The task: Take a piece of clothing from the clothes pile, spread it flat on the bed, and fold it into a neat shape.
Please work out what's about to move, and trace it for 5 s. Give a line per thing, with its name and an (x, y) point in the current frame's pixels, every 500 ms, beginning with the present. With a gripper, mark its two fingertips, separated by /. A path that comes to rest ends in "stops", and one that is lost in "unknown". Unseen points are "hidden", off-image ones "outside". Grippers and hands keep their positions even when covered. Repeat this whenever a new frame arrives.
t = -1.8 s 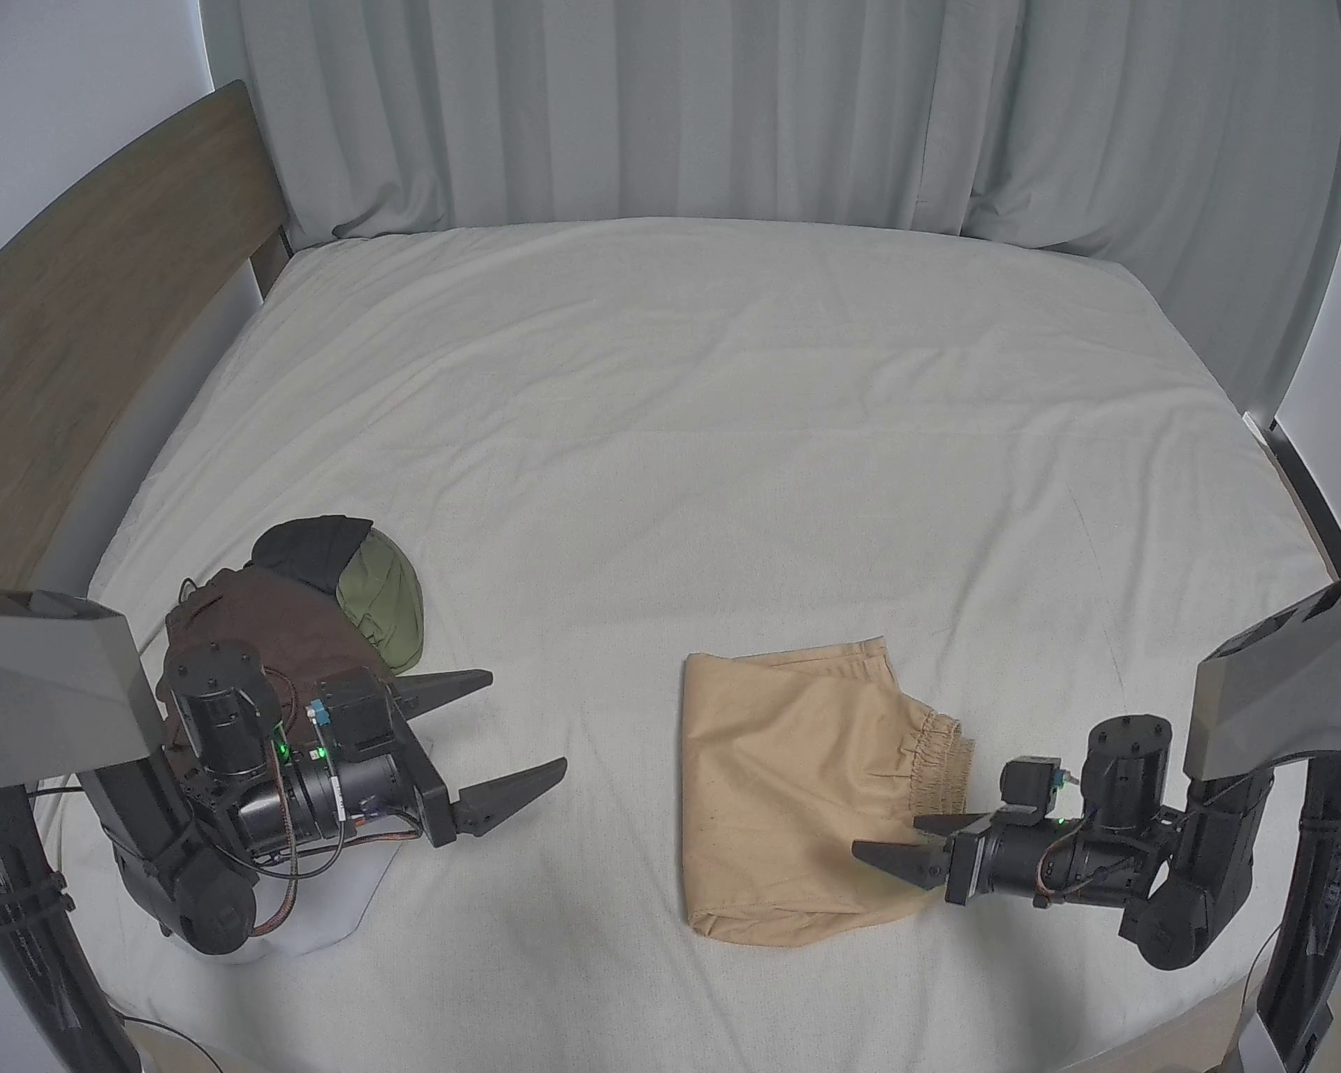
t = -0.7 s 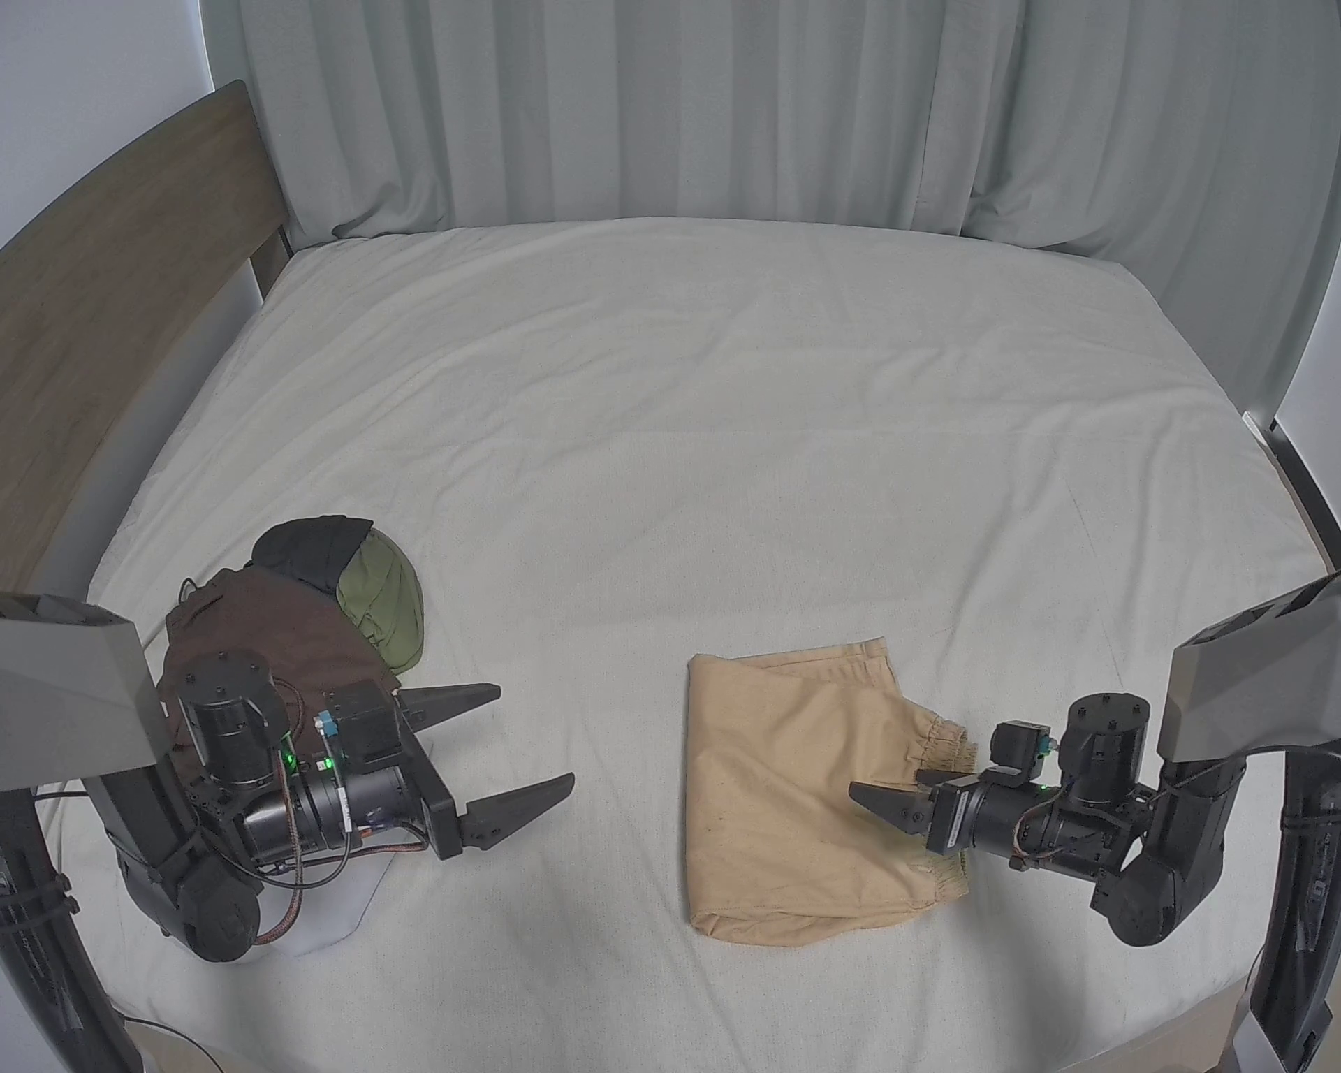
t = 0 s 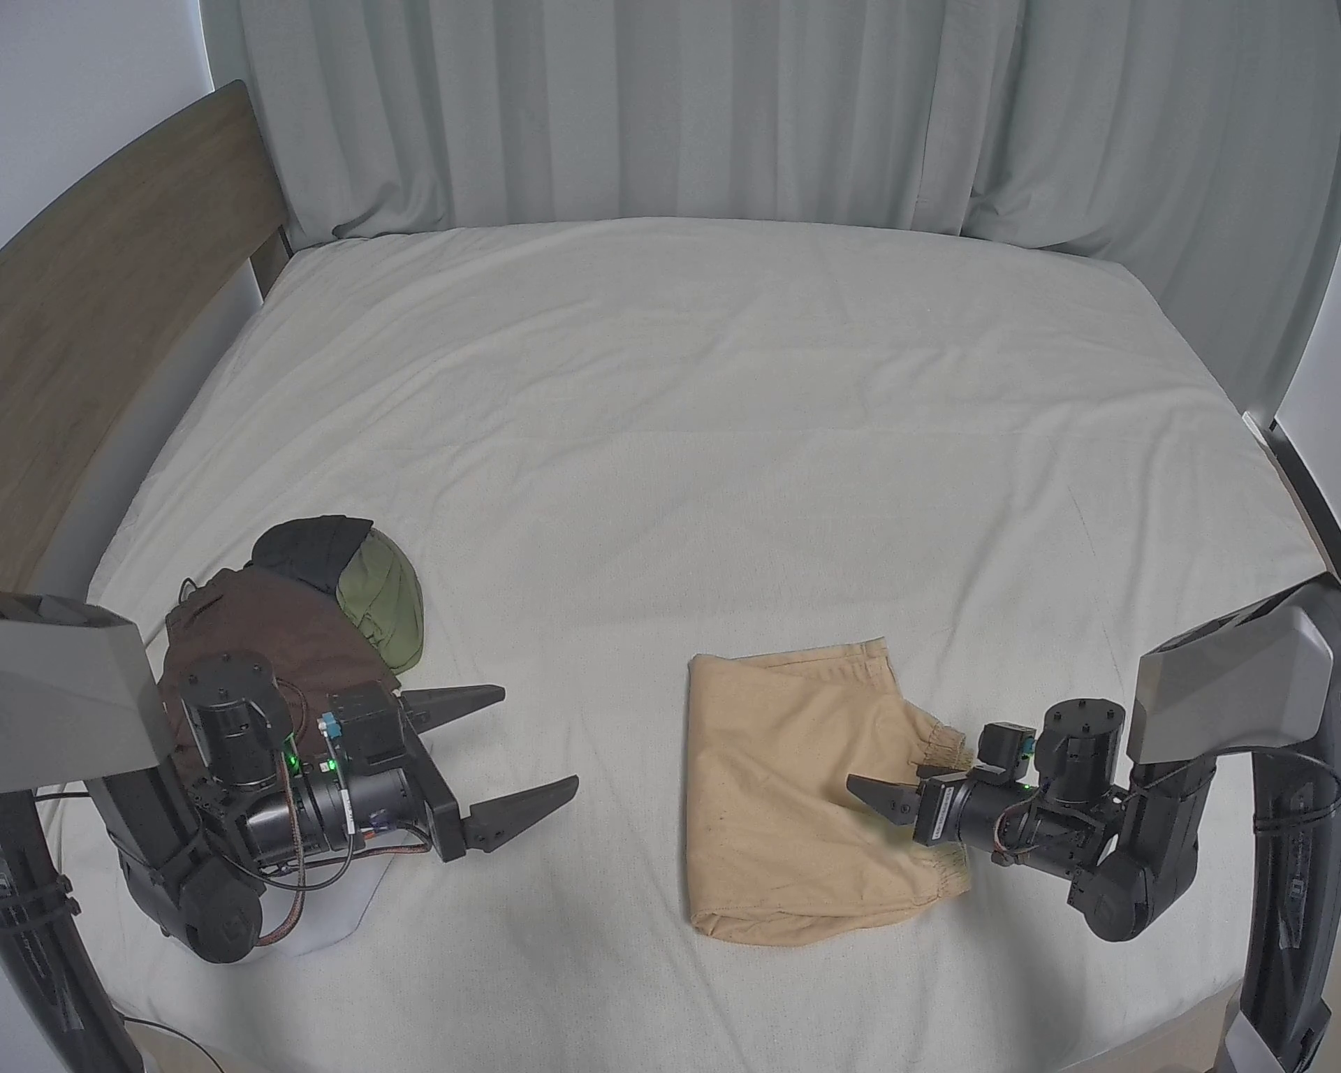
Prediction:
robot's left gripper: (504, 697)/(573, 784) (503, 697)/(573, 784) (503, 703)/(572, 789) (503, 704)/(573, 791) (503, 704)/(573, 791) (504, 707)/(573, 794) (506, 710)/(575, 798) (505, 712)/(574, 799) (503, 711)/(572, 800) (446, 683)/(534, 746) (399, 654)/(490, 697)
robot's right gripper: (852, 776)/(920, 768) (876, 811)/(936, 785) (910, 871)/(970, 839) (898, 890)/(957, 861) (876, 875)/(934, 854) (875, 866)/(933, 847) (899, 858)/(911, 854) (891, 848)/(903, 842) (884, 830)/(895, 824) (872, 817)/(883, 810) (865, 808)/(875, 800)

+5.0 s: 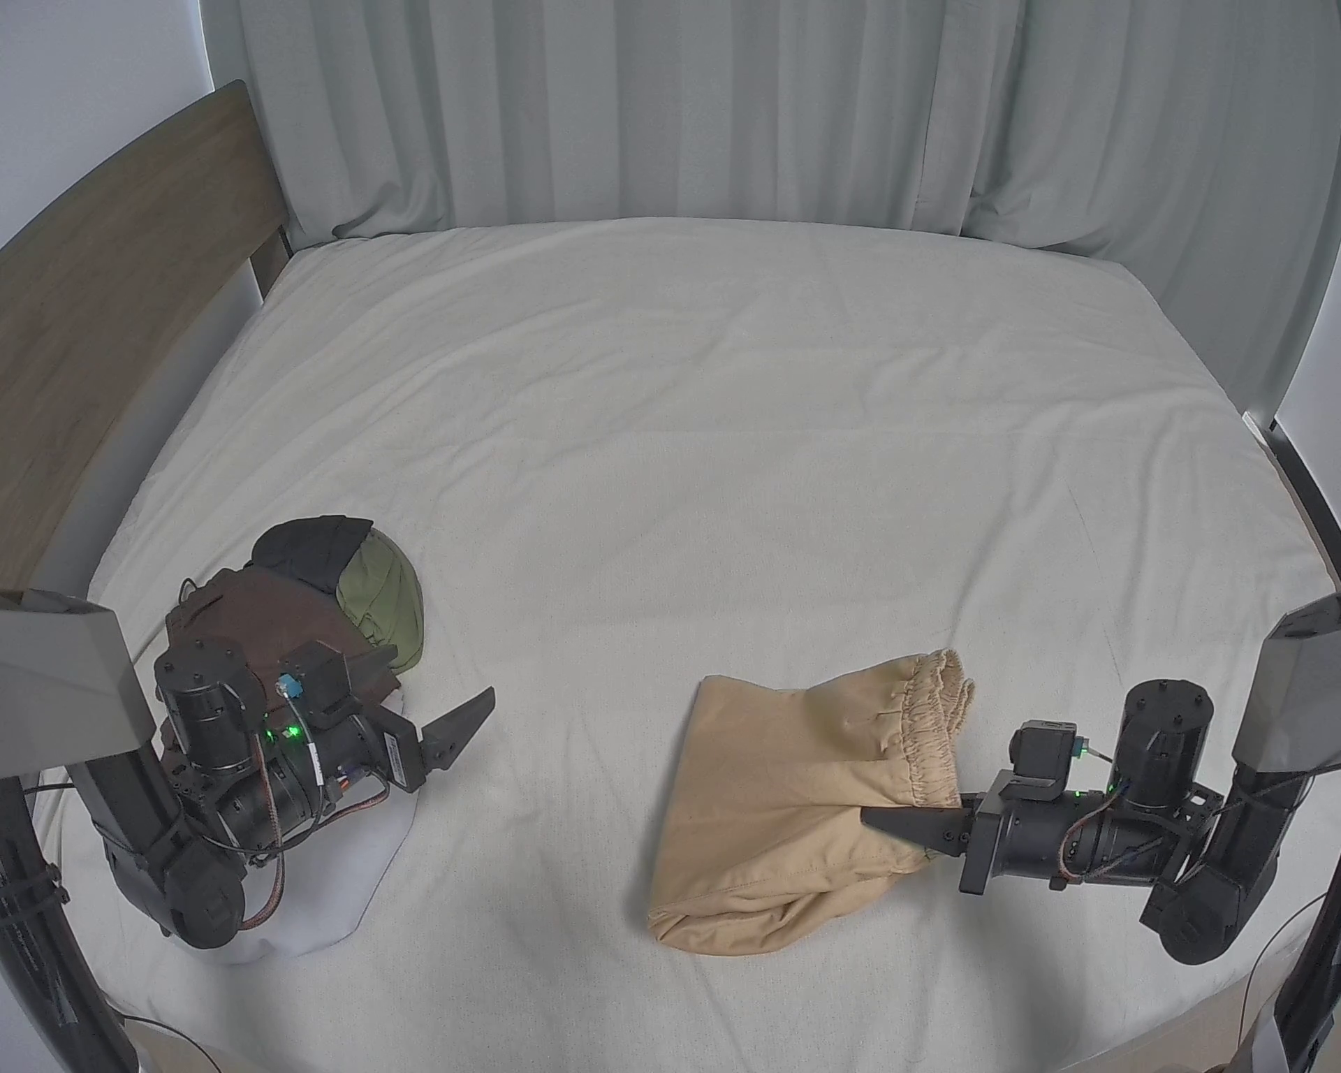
tan shorts: (800, 796) (785, 777) (765, 746) (748, 654) (727, 589) (713, 535) (716, 539) (714, 581) (715, 620) (718, 637) (724, 651)
robot's left gripper: (399, 654)/(490, 697) (388, 637)/(481, 677) stops
robot's right gripper: (865, 808)/(875, 800) (855, 774)/(862, 764) (842, 705)/(845, 699) (823, 603)/(826, 601) (795, 533)/(797, 535) (776, 480)/(779, 484) (774, 467)/(778, 472) (766, 496)/(771, 500) (780, 631)/(786, 632) (782, 676)/(788, 677) (787, 706)/(820, 710)

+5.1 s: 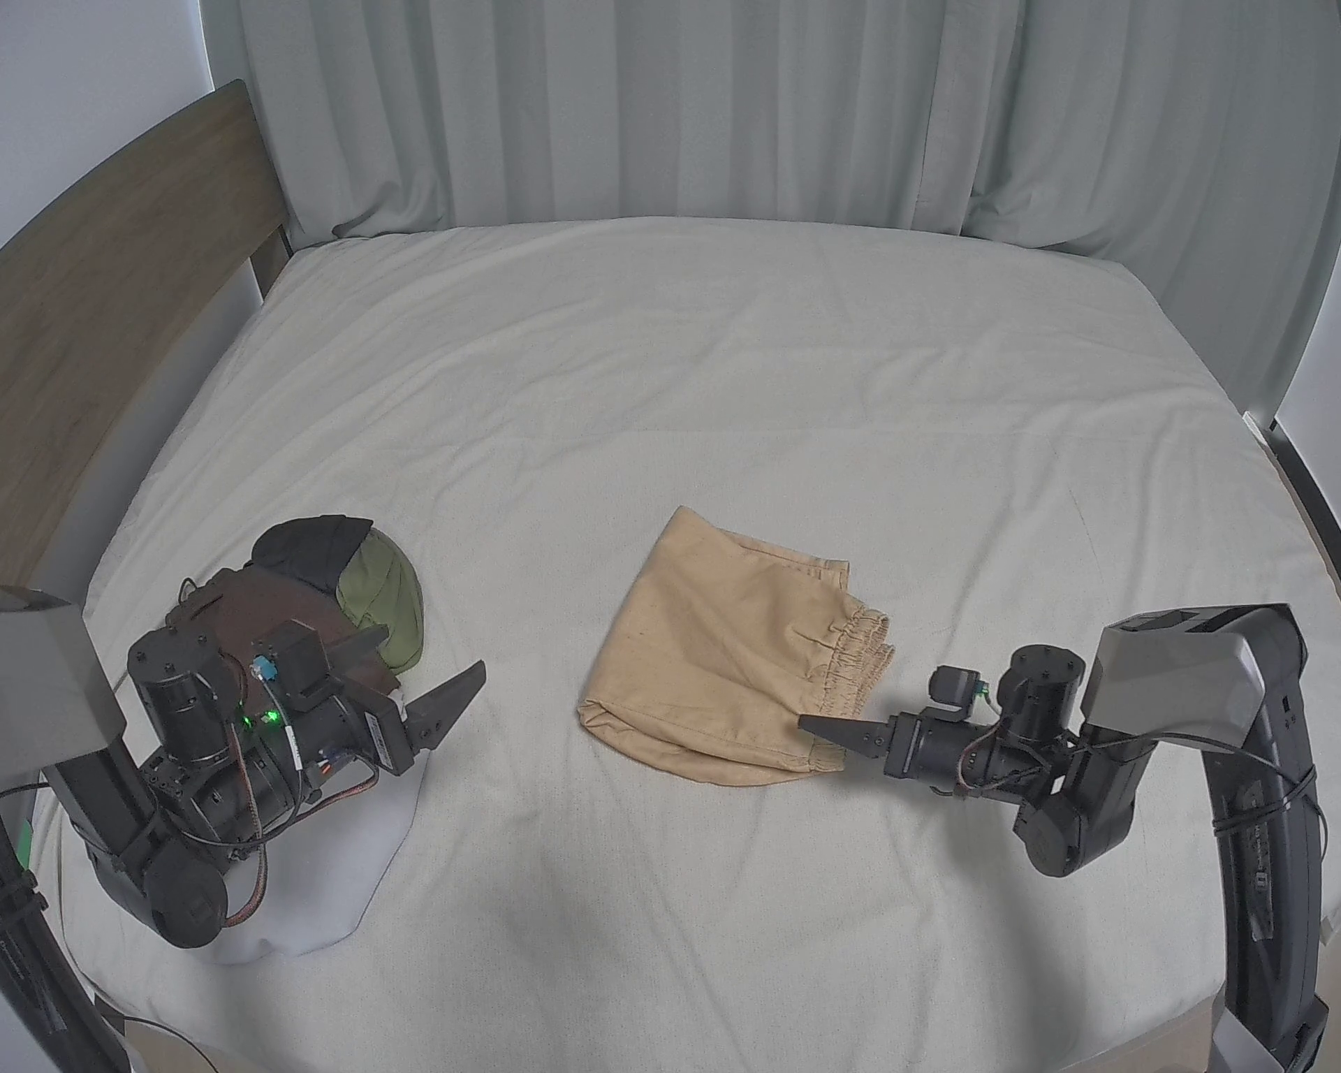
robot's left gripper: (389, 634)/(481, 672) (389, 625)/(481, 663) (385, 622)/(477, 660) (384, 620)/(476, 658) (382, 600)/(475, 639) (441, 590)/(541, 669) (333, 542)/(441, 660) (163, 504)/(252, 602) (59, 669)/(141, 767) (82, 864)/(182, 944) (67, 898)/(167, 961)
robot's right gripper: (804, 716)/(837, 719) (863, 694)/(896, 692) (793, 670)/(834, 664) (764, 706)/(809, 699) (777, 660)/(824, 648) (902, 640)/(964, 586) (1091, 624)/(1144, 546) (1211, 688)/(1251, 590) outside (1273, 871)/outside (1266, 893)/(1336, 840)

